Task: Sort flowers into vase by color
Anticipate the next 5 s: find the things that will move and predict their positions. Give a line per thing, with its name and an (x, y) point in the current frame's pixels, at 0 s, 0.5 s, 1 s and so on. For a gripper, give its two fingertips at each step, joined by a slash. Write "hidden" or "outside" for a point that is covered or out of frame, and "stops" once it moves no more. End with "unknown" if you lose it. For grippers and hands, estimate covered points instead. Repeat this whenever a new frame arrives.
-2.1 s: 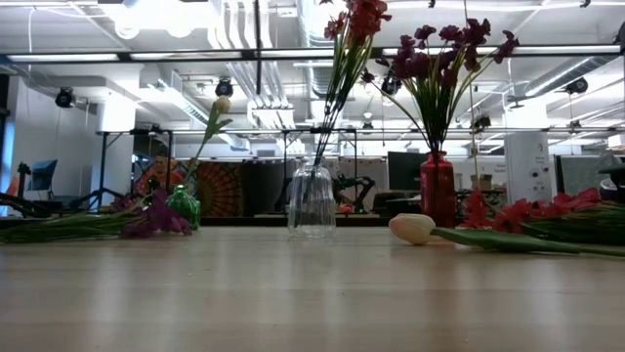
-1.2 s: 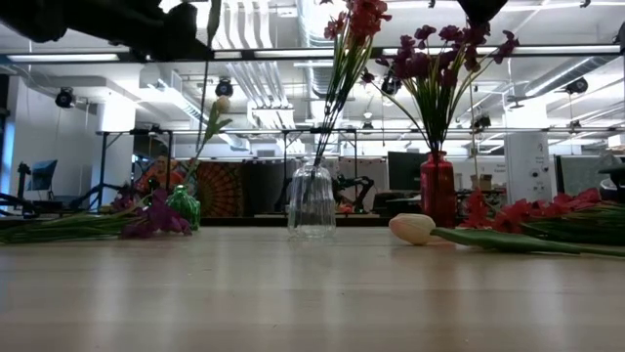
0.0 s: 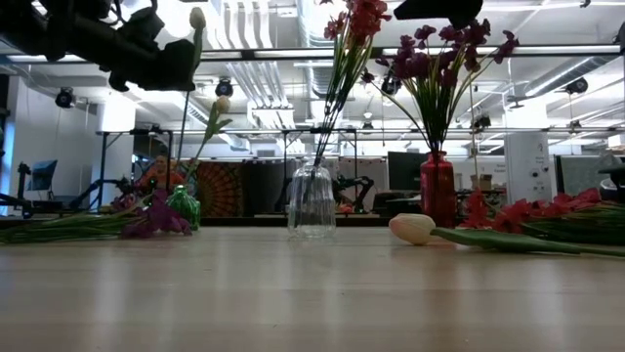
cream tulip: (192, 71) (199, 84) (199, 79) (197, 83) (195, 87) (204, 123) (213, 132) stops
robot's left gripper: (193, 87)/(193, 87) (197, 97)/(197, 97) (198, 94)/(198, 94) (196, 101)/(196, 101) (195, 101)/(196, 101) (192, 103)/(199, 102) (187, 113)/(197, 113) (185, 97)/(193, 92) (189, 54)/(190, 43) (193, 39)/(192, 25) (204, 43)/(203, 31)
robot's right gripper: outside/(396, 13) outside/(394, 16) outside/(394, 15) outside/(394, 15) outside/(394, 15) outside/(394, 15) outside/(394, 16) (415, 27)/(415, 48) (466, 52)/(466, 81) (531, 107)/(543, 127) (586, 166)/(603, 167)

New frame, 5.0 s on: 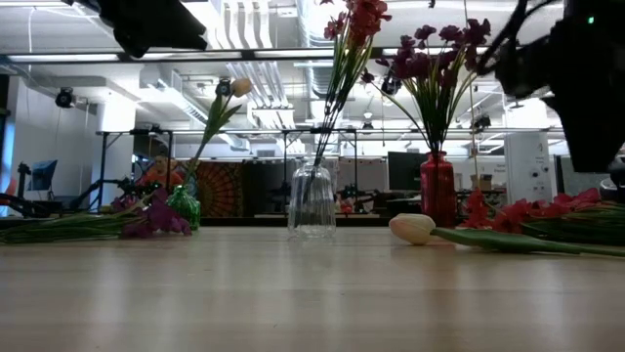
red flower bunch: (586, 215) (586, 215) (589, 213) (587, 210) (579, 184) (550, 108) (496, 18) (449, 9) (371, 5) (306, 8) (292, 11)
red flower bunch: (545, 222) (545, 222) (545, 222) (535, 222) (528, 223) stops
robot's left gripper: (204, 43)/(203, 31) (204, 45)/(203, 34) (204, 46)/(203, 35) (204, 46)/(203, 35) (204, 46)/(203, 35) (204, 46)/(205, 37) (205, 43)/(206, 34) (206, 40)/(206, 32) (213, 21)/(210, 20) (213, 39)/(209, 44) (207, 56)/(204, 60)
robot's right gripper: (586, 166)/(603, 167) outside outside outside outside (608, 100)/(608, 101) outside outside outside outside outside

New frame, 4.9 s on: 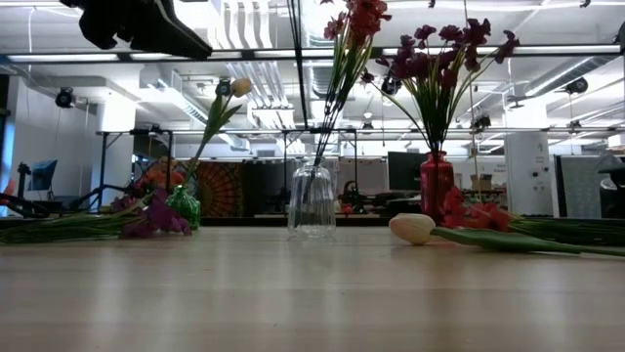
red flower bunch: (292, 10) (291, 16) (293, 25) (295, 33) (283, 49) (283, 56) (293, 56) (303, 55) (312, 47) (315, 42) (309, 47)
red flower bunch: (345, 70) (346, 71) (346, 73) (347, 75) (347, 76) (349, 78) (352, 80) (356, 82) stops
robot's right gripper: outside outside (296, 9)/(296, 9) (295, 10)/(297, 10) (294, 10)/(300, 11) (292, 7)/(301, 9) outside/(318, 0) outside outside outside outside

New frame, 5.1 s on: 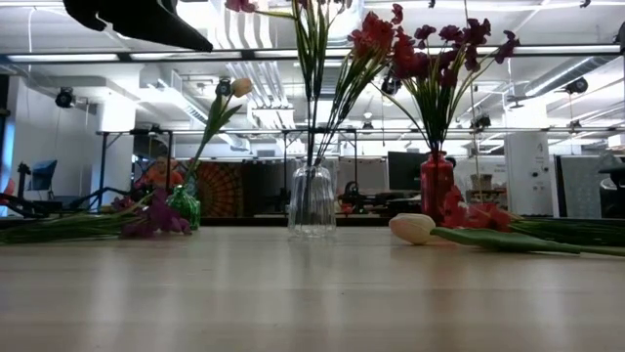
red flower bunch: (308, 48) (304, 59) (300, 63) stops
purple flower bunch: (106, 223) (106, 223) (106, 223) (106, 223) (106, 223) (106, 223) (106, 223) (106, 223) (107, 219) (122, 173) (120, 37)
robot's left gripper: (209, 47)/(204, 47) (210, 49)/(205, 50) (209, 51)/(204, 52) (165, 79)/(157, 68) (60, 156)/(64, 149) (35, 192)/(36, 198) (28, 219)/(31, 228) (25, 236)/(28, 244) (25, 240)/(25, 241) (59, 187)/(59, 187) (98, 63)/(98, 63)
robot's right gripper: outside outside outside outside outside outside outside outside outside outside outside/(421, 1)

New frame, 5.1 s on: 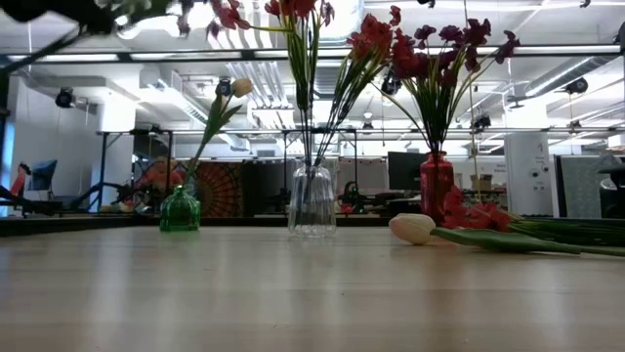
purple flower bunch: (119, 10) (78, 6) hidden hidden hidden hidden hidden (275, 5) (271, 5) (266, 5) hidden
robot's left gripper: (107, 32)/(107, 31) outside outside outside outside outside outside outside outside outside outside
robot's right gripper: outside/(421, 2) outside/(418, 11) outside outside outside outside outside outside outside outside outside

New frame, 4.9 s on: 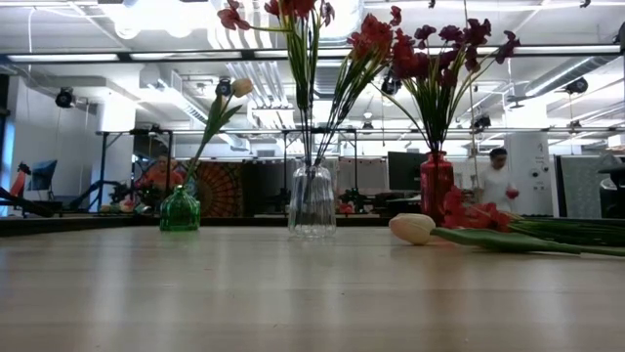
purple flower bunch: hidden (430, 5) (442, 5) (454, 5) (440, 12) (442, 15) (450, 29) (450, 24) (445, 32) (444, 40) (444, 42)
robot's left gripper: outside outside outside outside outside (209, 17)/(198, 13) (211, 12)/(204, 11) (216, 20)/(212, 20) stops
robot's right gripper: outside outside outside outside outside (423, 1)/(423, 2) (432, 21)/(433, 21) (433, 13)/(434, 13) (427, 23)/(429, 23) (428, 29)/(429, 30) (429, 32)/(430, 33)

